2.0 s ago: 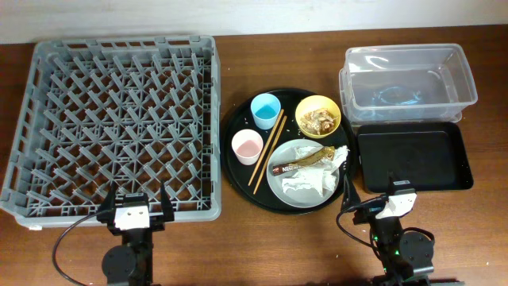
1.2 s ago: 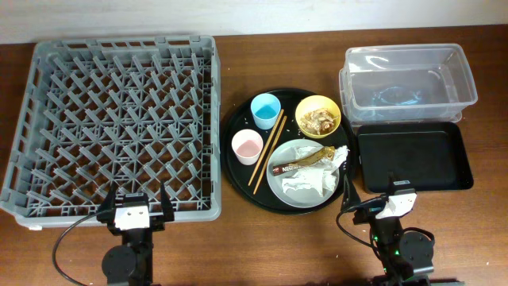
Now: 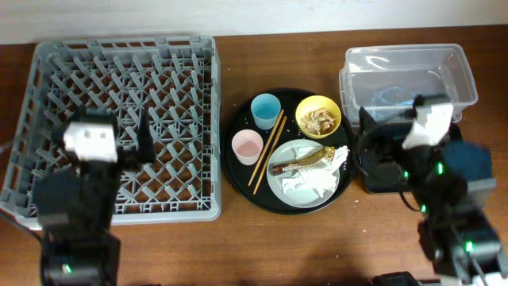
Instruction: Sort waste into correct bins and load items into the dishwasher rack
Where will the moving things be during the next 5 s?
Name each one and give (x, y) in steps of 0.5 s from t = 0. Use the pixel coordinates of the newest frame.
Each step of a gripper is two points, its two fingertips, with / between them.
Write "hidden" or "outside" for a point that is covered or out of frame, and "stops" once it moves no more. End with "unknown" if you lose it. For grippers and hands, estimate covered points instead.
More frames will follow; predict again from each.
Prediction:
blue cup: (265, 110) (265, 110) (265, 110) (265, 110) (266, 109) (267, 107) (234, 84) (217, 72) (206, 94) (193, 135) (191, 156)
robot's left gripper: (87, 107)/(144, 111) (141, 65)/(186, 75) (179, 68)/(221, 78) (173, 70)/(212, 78) (173, 82)/(209, 80) (186, 88)/(209, 84) (191, 63)/(193, 65) (213, 66)/(211, 72) (225, 70)/(224, 75) (183, 127)/(204, 127) (179, 162)/(203, 163)
robot's right gripper: (361, 109)/(410, 102) (316, 81)/(353, 72) (293, 88)/(320, 93) (280, 97)/(303, 105) (272, 105)/(289, 111) (278, 119)/(278, 119) (252, 65)/(252, 65) (225, 69)/(225, 69) (224, 65)/(226, 61) (284, 91)/(311, 97) (292, 97)/(323, 103)

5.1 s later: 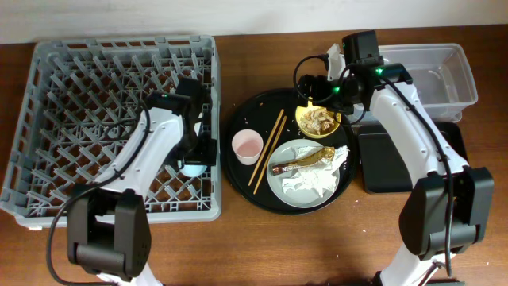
pink cup: (247, 146) (247, 146) (253, 77) (218, 74) (200, 76) (191, 89) (191, 110) (194, 115) stops
robot's left gripper: (174, 163)/(209, 164) (168, 114)/(204, 107) (205, 89)/(221, 88) (216, 77)/(216, 83) (214, 76)/(216, 82) (170, 88)/(197, 90) (175, 109)/(204, 111) (180, 77)/(217, 78) (179, 71)/(217, 71) stops
robot's right gripper: (292, 97)/(323, 103) (255, 150)/(265, 150) (270, 75)/(270, 75) (231, 69)/(231, 69) (226, 70)/(231, 70) (272, 101)/(299, 107) (278, 106)/(307, 111) (295, 119)/(322, 122) (296, 163)/(328, 173) (299, 162)/(330, 172) (313, 168)/(314, 168)

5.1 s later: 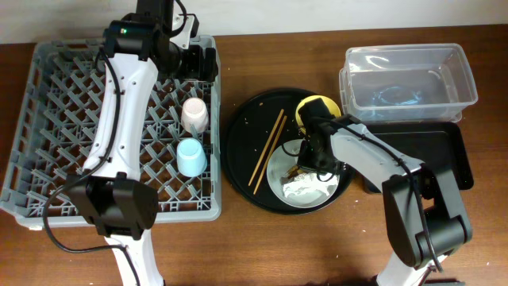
brown and gold wrapper: (306, 165) (331, 120) (406, 78) (419, 85) (419, 85) hidden hidden (419, 85) stops
crumpled white napkin: (314, 175) (343, 133) (398, 90) (401, 94) (401, 94) hidden hidden (401, 94) stops
yellow bowl: (318, 116) (318, 116) (318, 116) (318, 116) (318, 118) (345, 122) (380, 128) (401, 133) (404, 124) (399, 115) (346, 102)
food scraps: hidden (319, 122) (319, 122) (319, 122) (319, 123) (347, 126) (384, 139) (406, 156) (400, 161) stops
robot's right gripper: (313, 169)/(314, 169) (358, 101)/(358, 101) (396, 64)/(421, 78) (289, 107)/(304, 105) (293, 126)/(299, 124) (305, 106)/(305, 106) (372, 135)/(372, 135) (414, 124)/(414, 124) (417, 118)/(417, 118) (422, 111)/(422, 111) (374, 101)/(374, 101)

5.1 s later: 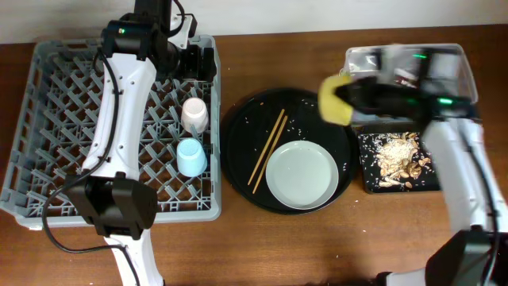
yellow bowl: (336, 99) (327, 109) (320, 116) (320, 116) hidden (321, 116) (324, 115) (238, 68) (172, 44) (168, 49) (170, 56)
robot's left gripper: (178, 71)/(216, 71) (178, 71)/(216, 71) (178, 71)/(216, 71) (178, 70)/(216, 70) (178, 69)/(216, 69) (268, 80)/(302, 85) (307, 108)/(309, 108) (207, 41)/(207, 41) (163, 41)/(163, 41) (157, 45)/(157, 45) (166, 36)/(166, 36)
robot's right gripper: (336, 92)/(337, 92) (303, 116)/(306, 115) (288, 120)/(308, 118) (274, 139)/(294, 141) (272, 139)/(288, 142) (415, 69)/(439, 89) (437, 72)/(469, 103) stops

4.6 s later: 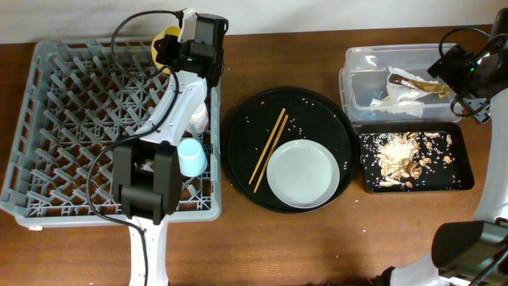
yellow bowl: (167, 49) (171, 57) (171, 63) (172, 59) (169, 54) (163, 52) (171, 60) (182, 64) (198, 81) stops
robot's left gripper: (157, 45)/(157, 45) (166, 40)/(166, 40) (168, 46)/(168, 46) (168, 43)/(168, 43) (163, 25)/(163, 25) (172, 36)/(172, 36) (169, 42)/(169, 42) (187, 38)/(195, 50) (220, 36)/(237, 48) (279, 117)/(299, 147) (285, 127)/(302, 145)

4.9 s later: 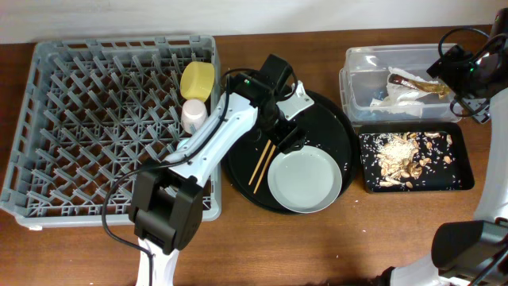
pale grey plate: (305, 179) (305, 179) (312, 174) (268, 122) (194, 57) (148, 63) (153, 68) stops
wooden chopstick: (267, 147) (267, 147) (267, 147) (267, 147) (267, 147) (267, 147) (267, 147) (267, 147) (250, 130) (217, 113) (152, 119)
robot's left gripper: (283, 127)/(302, 146) (294, 135)/(304, 149) (298, 143)/(299, 145) (298, 112)/(298, 112) (135, 26)/(135, 26) (123, 47)/(123, 47) (171, 38)/(201, 45) (261, 110)/(277, 122) (274, 121)/(275, 121) (222, 57)/(222, 57) (164, 80)/(168, 81)

